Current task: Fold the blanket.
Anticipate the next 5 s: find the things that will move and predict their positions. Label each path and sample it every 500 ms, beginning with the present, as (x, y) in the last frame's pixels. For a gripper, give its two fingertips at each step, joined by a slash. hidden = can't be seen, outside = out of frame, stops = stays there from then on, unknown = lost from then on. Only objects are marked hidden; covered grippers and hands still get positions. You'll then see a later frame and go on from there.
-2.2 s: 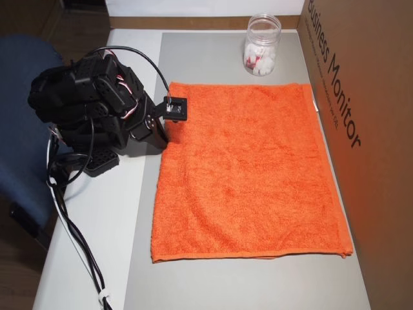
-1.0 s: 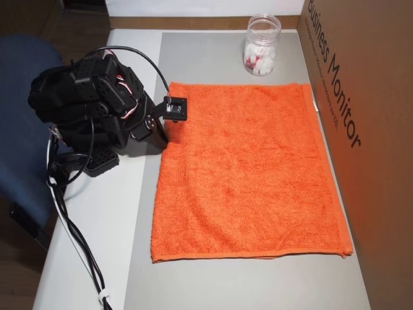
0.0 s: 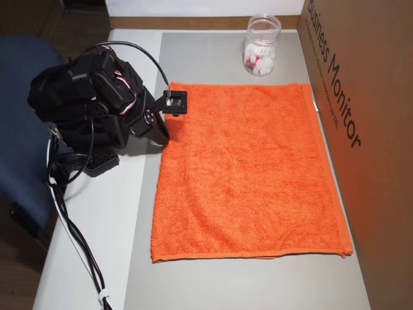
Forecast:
black robot gripper: (166, 144)/(169, 139) (171, 127)/(173, 122) (175, 109)/(178, 105) (175, 112)/(178, 108) (173, 129)/(177, 125) (163, 155)/(169, 151) (139, 191)/(152, 187) (122, 223)/(144, 219) (128, 253)/(153, 251) (134, 259)/(159, 253) (139, 264)/(165, 256)

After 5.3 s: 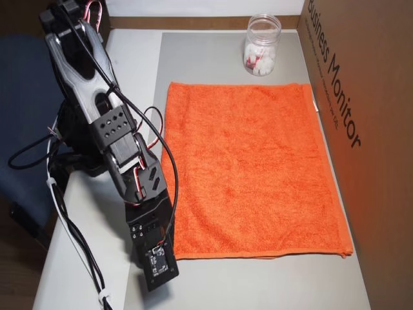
black robot gripper: (142, 267)/(169, 257) (144, 268)/(170, 257) (151, 266)/(171, 257) (164, 262)/(172, 257) (170, 256)/(175, 252) (171, 240)/(176, 236) (171, 224)/(178, 219) (156, 223)/(172, 214) (138, 224)/(161, 214) (134, 229)/(158, 219) (137, 242)/(162, 231)

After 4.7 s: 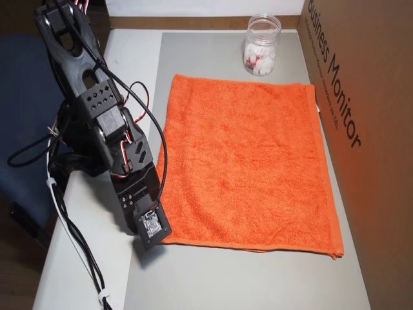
orange towel: (245, 169) (245, 169) (245, 169) (247, 170) (252, 170) (263, 166) (270, 163) (272, 161) (274, 156) (275, 149) (275, 139)
black robot gripper: (135, 234)/(159, 223) (142, 244)/(163, 234) (160, 239)/(166, 234) (164, 233)/(169, 229) (174, 212)/(180, 207) (194, 179)/(201, 173) (215, 141)/(221, 131) (226, 123)/(230, 111) (255, 98)/(257, 86) (279, 77)/(279, 66) (295, 62)/(293, 54)

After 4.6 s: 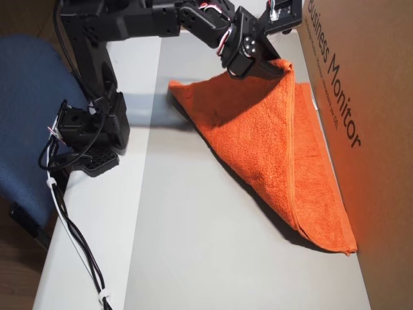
orange towel: (275, 147) (276, 137) (275, 135) (275, 134) (275, 136) stops
black robot gripper: (283, 74)/(283, 63) (297, 59)/(296, 52) (299, 63)/(296, 56) (296, 68)/(293, 61) (289, 75)/(288, 69) (290, 83)/(288, 77) (294, 89)/(288, 79) (294, 88)/(285, 75) (290, 78)/(283, 67) (288, 66)/(281, 56) (284, 57)/(279, 47)

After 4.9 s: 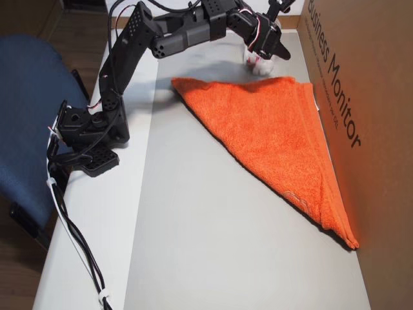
black robot gripper: (290, 58)/(283, 48) (263, 53)/(265, 46) (236, 48)/(247, 45) (208, 48)/(227, 46) (179, 67)/(201, 59) (171, 80)/(193, 73) (167, 90)/(188, 82) (166, 96)/(185, 89) (171, 98)/(189, 91) (176, 99)/(192, 93) (178, 96)/(190, 91)

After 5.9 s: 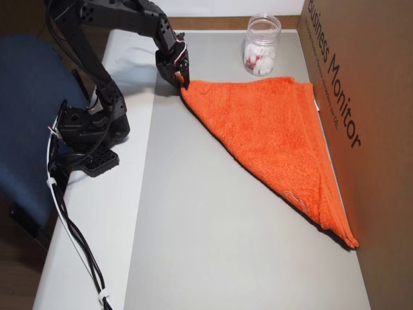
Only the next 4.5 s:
orange towel: (276, 138) (268, 137) (255, 136) (240, 131) (222, 125) (224, 124) (229, 127) (236, 133) (241, 141) (245, 149)
black robot gripper: (181, 90)/(186, 88) (172, 82)/(177, 80) (162, 72)/(168, 70) (157, 52)/(162, 49) (154, 27)/(157, 22) (172, 25)/(174, 19) (197, 23)/(198, 17) (227, 42)/(229, 35) (251, 82)/(252, 74) (266, 118)/(267, 107)

